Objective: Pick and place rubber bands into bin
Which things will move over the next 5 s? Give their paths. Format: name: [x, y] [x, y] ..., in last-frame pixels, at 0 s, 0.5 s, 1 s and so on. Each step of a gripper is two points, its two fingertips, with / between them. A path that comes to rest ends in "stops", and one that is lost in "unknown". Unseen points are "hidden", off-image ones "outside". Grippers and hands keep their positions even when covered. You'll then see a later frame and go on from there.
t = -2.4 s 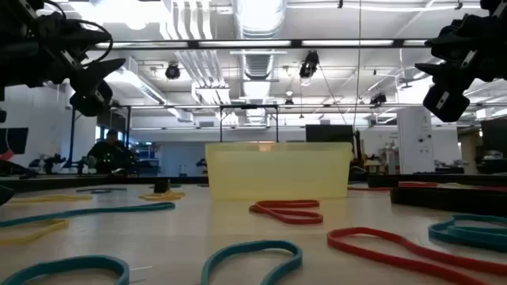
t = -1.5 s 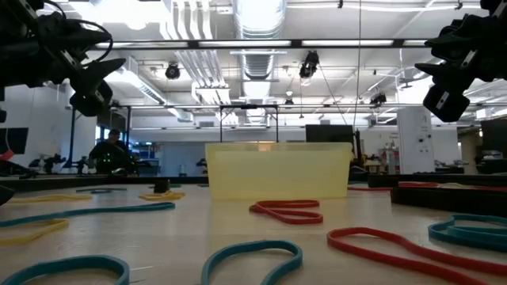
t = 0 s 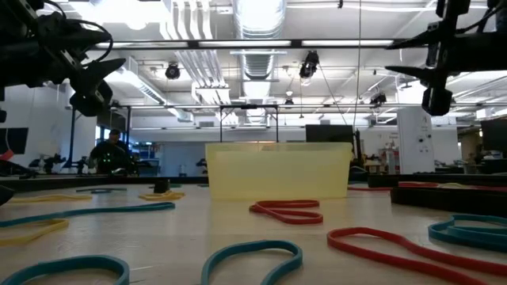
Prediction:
small black block: [382, 181] [382, 181] [382, 181] [382, 181] [382, 181] [382, 181] [348, 139] [279, 103] [269, 146] [261, 180] [261, 180]
robot's left gripper: [123, 67]/[112, 46] [123, 67]/[112, 46] [123, 67]/[112, 46] [124, 61]/[112, 40] [124, 60]/[112, 38] [124, 58]/[112, 36] [124, 58]/[112, 37] [124, 58]/[112, 37] [127, 54]/[118, 31] [135, 40]/[130, 21] [128, 94]/[129, 86]
robot's right gripper: [383, 50]/[382, 65] [385, 87]/[394, 95] [395, 125]/[405, 127] [377, 161]/[383, 160] [370, 180]/[378, 179] [380, 191]/[383, 189] [330, 116]/[330, 116] [270, 89]/[275, 97] [278, 71]/[285, 84] [278, 67]/[285, 81] [300, 80]/[305, 89]

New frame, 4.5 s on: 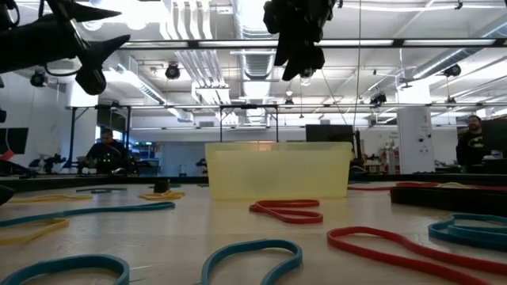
small black block: [162, 187] [162, 187] [162, 187] [162, 187] [161, 186] [163, 185] [181, 159] [228, 93] [264, 110] [274, 149] [277, 180]
robot's left gripper: [135, 40]/[130, 21] [128, 94]/[129, 86] [143, 156]/[153, 151] [156, 175]/[167, 174] [152, 183]/[162, 183] [165, 186]/[168, 186] [183, 161]/[183, 161] [226, 86]/[226, 86] [268, 116]/[270, 114] [237, 100]/[245, 90] [209, 70]/[216, 58]
robot's right gripper: [278, 67]/[285, 81] [300, 80]/[305, 89] [302, 85]/[307, 91] [306, 88]/[311, 93] [306, 88]/[311, 93] [307, 88]/[311, 94] [314, 89]/[318, 94] [325, 53]/[330, 60] [348, 41]/[356, 49] [358, 57]/[365, 63] [352, 67]/[361, 72]

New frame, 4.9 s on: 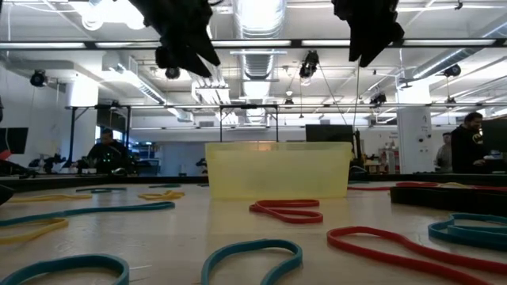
robot's left gripper: [211, 74]/[218, 62] [201, 65]/[208, 53] stops
robot's right gripper: [352, 64]/[361, 70] [360, 82]/[370, 86] [380, 114]/[391, 119] [398, 142]/[410, 147] [388, 137]/[402, 143] [359, 137]/[375, 142] [346, 154]/[353, 156] [345, 170]/[349, 168] [352, 178]/[354, 176] [350, 182]/[349, 180] [353, 187]/[352, 186]

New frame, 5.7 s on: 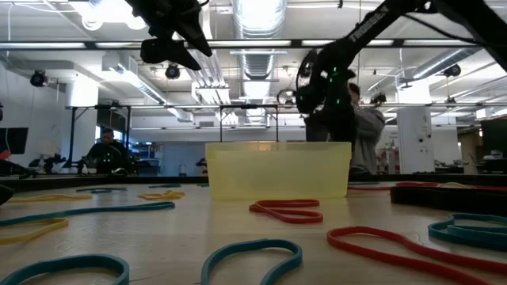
teal rubber band: [361, 183] [361, 183] [361, 183] [361, 183] [361, 183] [361, 183] [361, 183] [355, 180] [343, 166] [302, 130] [275, 129]
robot's left gripper: [201, 67]/[210, 54] [200, 68]/[210, 56] [195, 79]/[205, 66] [203, 72]/[214, 58] stops
robot's right gripper: [347, 160]/[347, 160] [341, 144]/[341, 144] [340, 153]/[341, 153] [350, 171]/[350, 170] [349, 185]/[350, 184] [352, 188]/[352, 187] [349, 187]/[350, 188] [348, 187]/[348, 187] [328, 153]/[328, 153] [288, 98]/[288, 98] [274, 100]/[276, 107]

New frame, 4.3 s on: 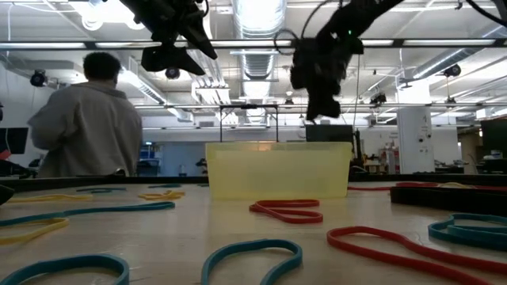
teal rubber band: [320, 131] [275, 129] hidden hidden hidden hidden hidden hidden hidden hidden hidden
teal rubber band: [209, 185] [209, 185] [209, 185] [209, 185] [209, 185] [209, 185] [209, 185] [209, 185] [208, 185] [212, 129] hidden
robot's left gripper: [205, 72]/[215, 57] [204, 73]/[214, 58] [203, 73]/[213, 58] [201, 84]/[209, 73] [203, 152]/[208, 149] [207, 165]/[210, 167] [206, 180]/[206, 182] [205, 190]/[205, 192] [201, 190]/[201, 190] [204, 126]/[204, 126] [251, 42]/[251, 42]
robot's right gripper: [307, 118]/[307, 118] [276, 104]/[276, 106] [268, 87]/[271, 101] [288, 82]/[289, 91] [305, 77]/[308, 85] [306, 78]/[310, 86] [307, 78]/[311, 86] [307, 78]/[312, 86] [307, 80]/[312, 87] [305, 81]/[310, 87] [323, 73]/[327, 81]

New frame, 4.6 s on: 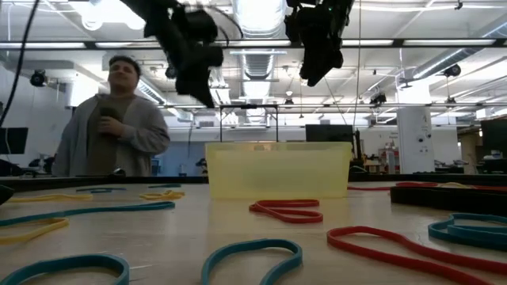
teal rubber band: [165, 186] [165, 186] [165, 186] [165, 186] [165, 186] [165, 186] [166, 186] [174, 180] [202, 152] hidden hidden
robot's left gripper: [213, 106]/[213, 106] [257, 42]/[257, 42] [289, 66]/[289, 66] [243, 115]/[243, 115] [193, 137]/[196, 137] [166, 170]/[176, 171] [168, 187]/[177, 188] [172, 193]/[173, 193] [209, 142]/[209, 142] [244, 63]/[244, 63] [266, 104]/[266, 102]
robot's right gripper: [305, 81]/[309, 87] [328, 67]/[331, 75] [347, 46]/[352, 53] [355, 58]/[358, 63] [363, 82]/[366, 85] [369, 89]/[371, 92] [366, 87]/[369, 91] [363, 87]/[366, 91] [361, 87]/[365, 91] stops

